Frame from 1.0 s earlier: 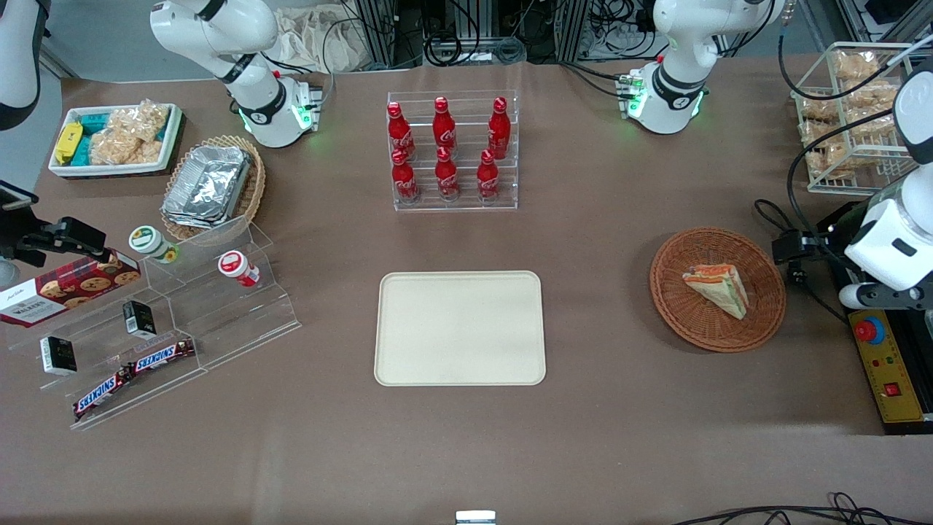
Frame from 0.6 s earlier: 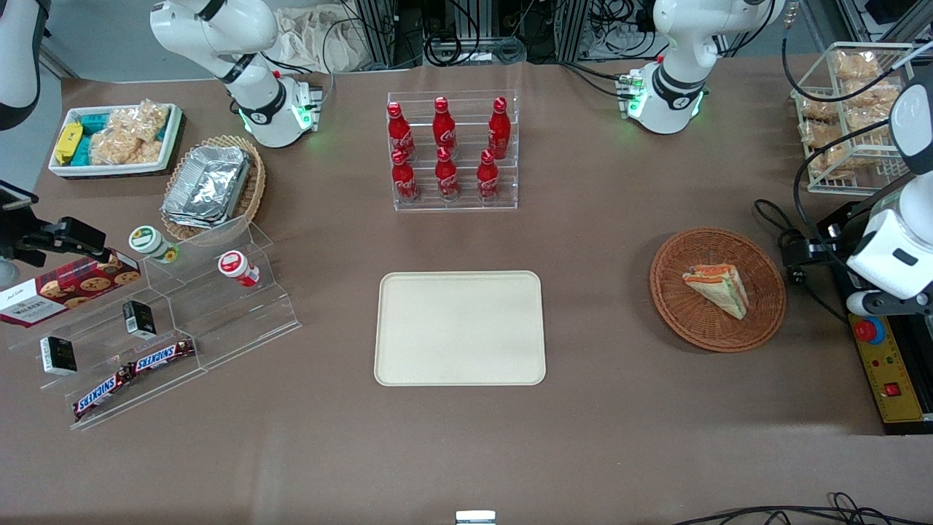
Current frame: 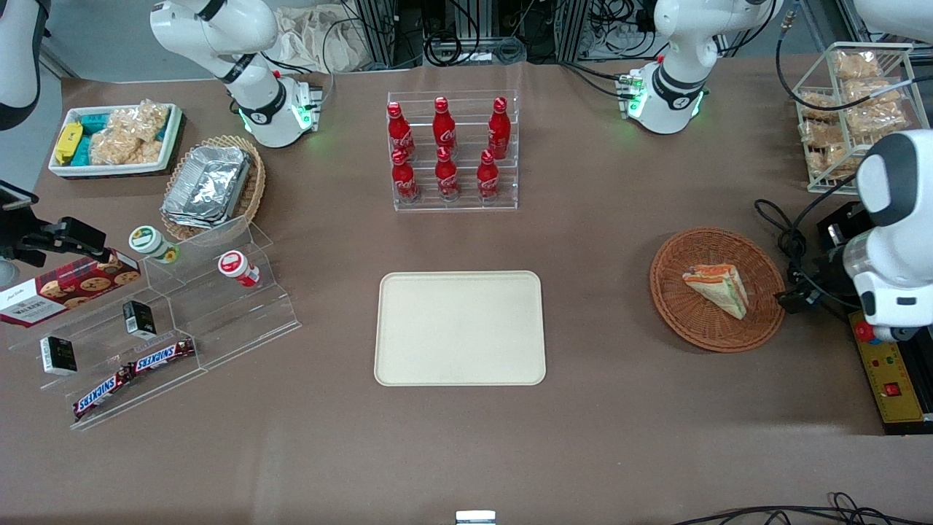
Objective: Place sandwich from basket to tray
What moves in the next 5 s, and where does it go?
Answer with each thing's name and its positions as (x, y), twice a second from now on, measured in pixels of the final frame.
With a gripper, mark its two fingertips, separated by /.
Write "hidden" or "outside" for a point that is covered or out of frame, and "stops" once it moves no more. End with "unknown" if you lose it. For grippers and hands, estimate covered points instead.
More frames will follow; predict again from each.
triangular wrapped sandwich: (720, 289) (720, 289) (720, 289) (720, 289) (720, 289) (726, 284) (712, 285) (671, 297) (560, 320) hidden hidden
gripper: (790, 306)/(823, 272) (752, 311)/(771, 274) (731, 303)/(748, 269) (728, 301)/(744, 267) (723, 300)/(735, 271) (728, 292)/(733, 281) (766, 272)/(772, 265) (688, 295)/(697, 291) (545, 331)/(553, 329) (520, 327)/(527, 326) (510, 329)/(538, 325)

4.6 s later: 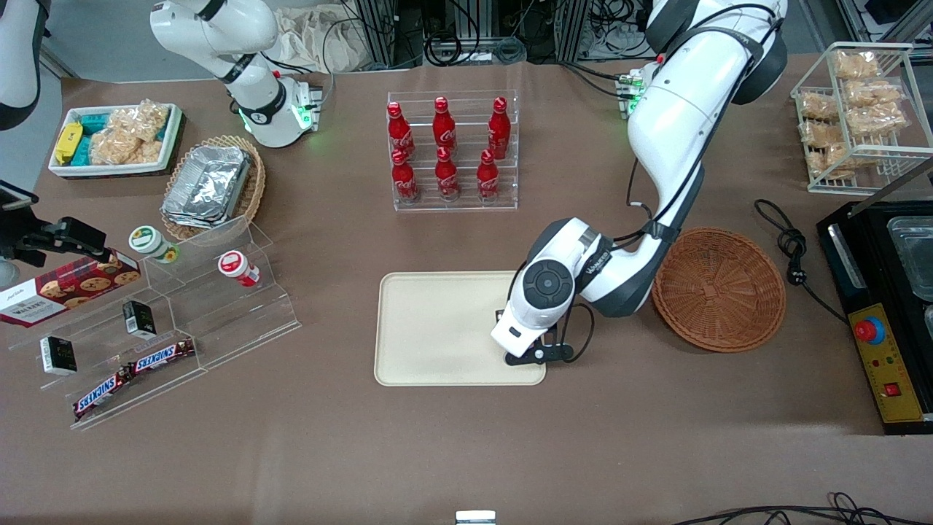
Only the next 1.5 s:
gripper: (521, 327)/(529, 326) (507, 331)/(542, 326) (564, 314)/(612, 305) (670, 280)/(724, 273)

